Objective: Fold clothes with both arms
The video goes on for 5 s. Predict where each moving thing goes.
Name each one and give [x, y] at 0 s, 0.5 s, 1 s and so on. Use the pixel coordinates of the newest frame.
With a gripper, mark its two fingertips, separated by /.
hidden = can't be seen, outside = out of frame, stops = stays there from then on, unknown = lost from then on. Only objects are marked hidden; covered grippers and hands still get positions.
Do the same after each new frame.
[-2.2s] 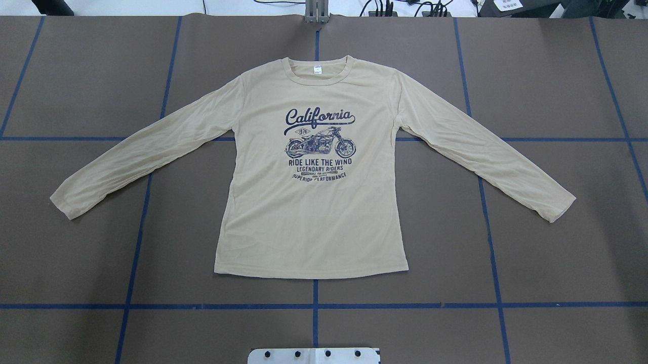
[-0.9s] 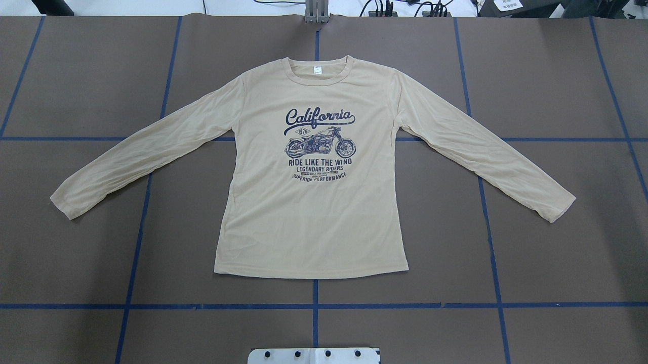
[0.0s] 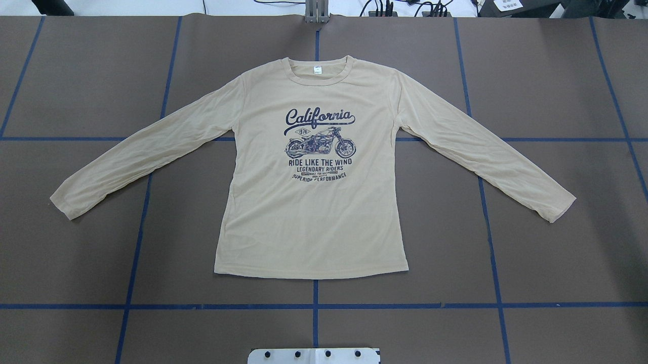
robot's right gripper: outside outside outside [613, 165]/outside [557, 190]/[595, 186] [535, 206]/[564, 203] [538, 210]/[563, 207] [540, 213]/[562, 210] [548, 213]/[556, 212] [551, 203]/[551, 203] [514, 146]/[514, 146]

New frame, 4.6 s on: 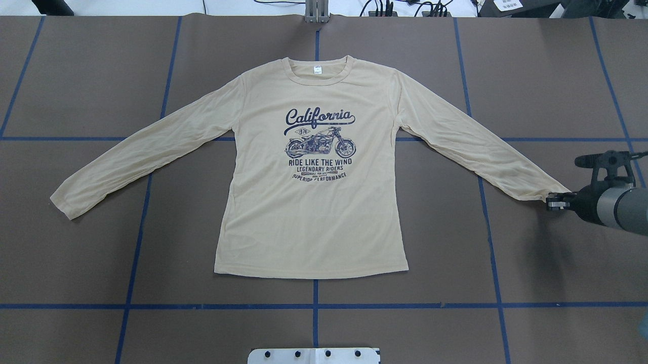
beige long-sleeve shirt: [312, 167] [304, 166] [294, 166] [288, 167] stops
robot's left gripper: outside outside outside outside outside outside outside outside outside/[1, 129] [14, 149]/[49, 160] [36, 173]/[71, 183]
robot's right gripper: [551, 198]/[551, 198] [496, 132]/[497, 131] [385, 73]/[386, 73] [287, 54]/[288, 54] [241, 67]/[242, 67] [206, 78]/[216, 80] [179, 59]/[221, 68] [245, 56]/[291, 60] [400, 88]/[447, 81] [543, 119]/[585, 106] [619, 145]/outside

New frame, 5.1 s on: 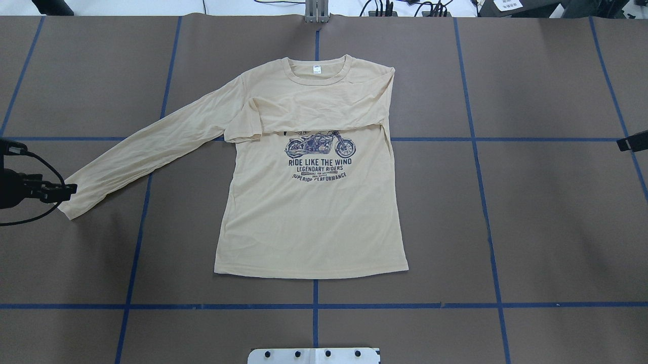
beige long-sleeve shirt: [288, 168] [288, 168] [288, 168] [288, 168] [288, 168] [289, 168] [299, 167] [304, 167] [307, 167] stops
robot's left gripper: [41, 179]/[75, 188] [63, 198]/[84, 205] [66, 204]/[83, 211] [66, 208]/[81, 214] [75, 211]/[75, 211] [76, 198]/[77, 198] [137, 145]/[138, 145] [233, 91]/[234, 91] [331, 62]/[332, 62] [365, 87]/[366, 86] [371, 89]/[404, 85]

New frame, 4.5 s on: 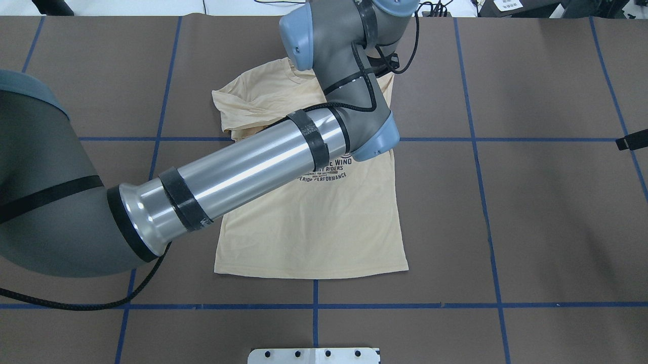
robot's left gripper: [363, 85]/[364, 85] [372, 89]/[400, 85] [347, 104]/[388, 105] [242, 143]/[280, 153] [190, 196]/[229, 201] [207, 253]/[243, 247] [207, 267]/[237, 260] [211, 267]/[232, 263] [213, 268]/[230, 265] [216, 270]/[228, 268] [215, 270]/[226, 268]
robot's right gripper: [620, 145]/outside [618, 142]/outside [578, 129]/[618, 121] [482, 155]/[523, 152] [419, 205]/[459, 205] [408, 218]/[448, 222] [398, 220]/[438, 225] [390, 229]/[432, 232] stops

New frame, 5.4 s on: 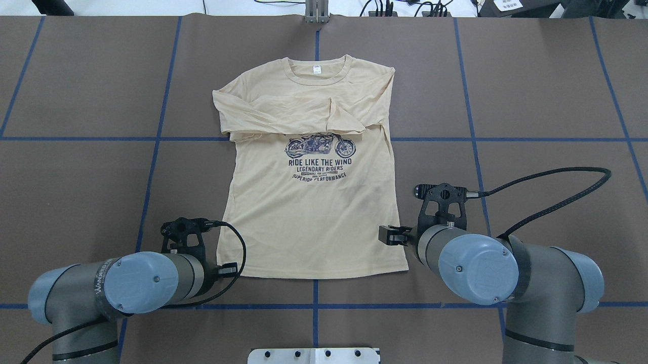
beige long-sleeve shirt: [311, 168] [311, 168] [311, 168] [311, 168] [311, 168] [311, 168] [311, 168] [311, 169] [313, 217] [315, 233] [314, 218]
robot's left gripper: [216, 271]/[225, 270] [221, 273]/[221, 273] [222, 272]/[223, 272] [223, 272]/[223, 272] [223, 272]/[223, 272] [223, 272]/[224, 272] [224, 272]/[225, 272] [226, 271]/[227, 271] [214, 294]/[214, 294] [194, 345]/[195, 345] [213, 268]/[213, 268]
robot's right gripper: [391, 231]/[432, 234] [392, 235]/[432, 237] [388, 246]/[425, 249] [395, 256]/[413, 258] [396, 262]/[413, 263] [397, 263]/[411, 264] [399, 264]/[408, 265] [399, 261]/[400, 261] [420, 284]/[421, 284] [450, 333]/[451, 333] [412, 233]/[412, 233]

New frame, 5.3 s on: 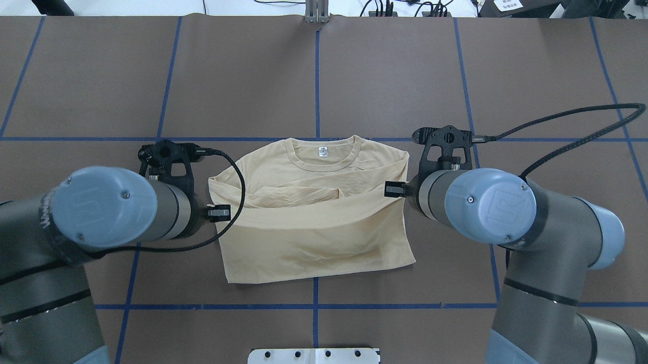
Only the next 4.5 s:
robot's left gripper: [209, 217]/[209, 217] [211, 171]/[212, 171] [218, 163]/[219, 163] [220, 160]/[221, 160] [209, 159]/[239, 161] [198, 214]/[236, 216] [208, 240]/[237, 240] [221, 248]/[236, 248] [226, 253]/[240, 254] [234, 260]/[236, 260]
robot's right gripper: [407, 190]/[407, 190] [406, 156]/[406, 156] [404, 153]/[405, 153] [403, 145]/[406, 145] [395, 133]/[423, 134] [418, 141]/[456, 139] [436, 143]/[473, 140] stops

